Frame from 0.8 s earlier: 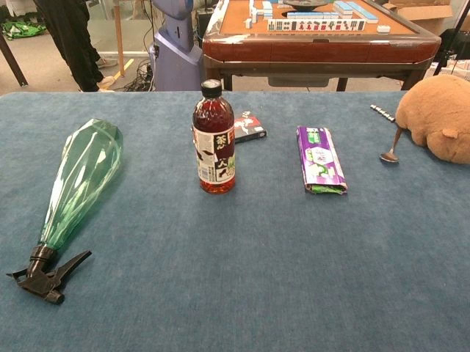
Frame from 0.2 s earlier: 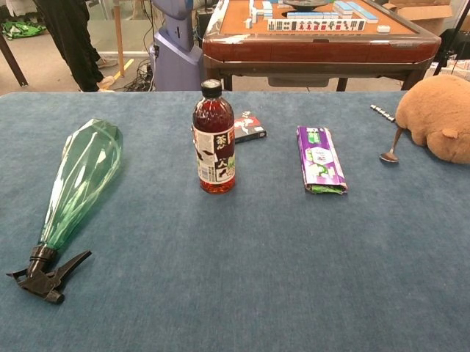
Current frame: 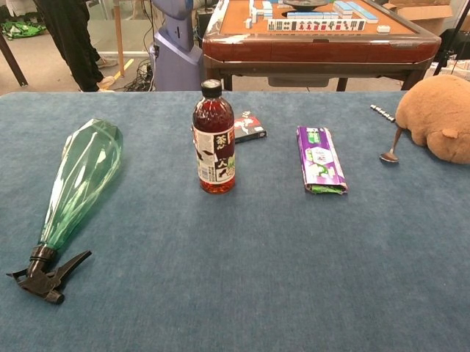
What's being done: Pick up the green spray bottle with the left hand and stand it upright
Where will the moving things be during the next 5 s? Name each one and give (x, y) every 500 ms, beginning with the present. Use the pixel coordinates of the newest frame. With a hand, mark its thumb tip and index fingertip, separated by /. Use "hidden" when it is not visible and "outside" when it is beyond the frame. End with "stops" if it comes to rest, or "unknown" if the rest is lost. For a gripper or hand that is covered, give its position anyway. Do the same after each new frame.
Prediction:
green spray bottle: (73, 199) (73, 199) (73, 199) (73, 199) (67, 195) (54, 203) (55, 202) (56, 202) (58, 201) (71, 188) (85, 137)
left robot hand: outside (7, 162)/(59, 93) (72, 169)/(112, 122) (100, 174)/(131, 138) (83, 172)/(107, 142) (46, 166)/(67, 142) (27, 184)/(79, 144) (27, 209)/(91, 168) (41, 223)/(89, 195) (62, 212)/(94, 185) (83, 149)/(93, 104)

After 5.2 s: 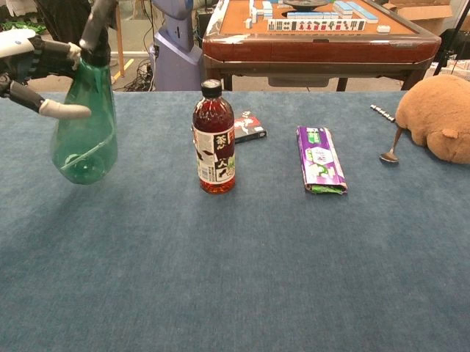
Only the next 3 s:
green spray bottle: (88, 109) (97, 116) (87, 120) stops
left robot hand: (90, 112)/(88, 59) (93, 98)/(81, 69) (79, 111)/(68, 75) (76, 125)/(68, 70) (73, 121)/(63, 66) (64, 125)/(59, 68) (37, 134)/(41, 72)

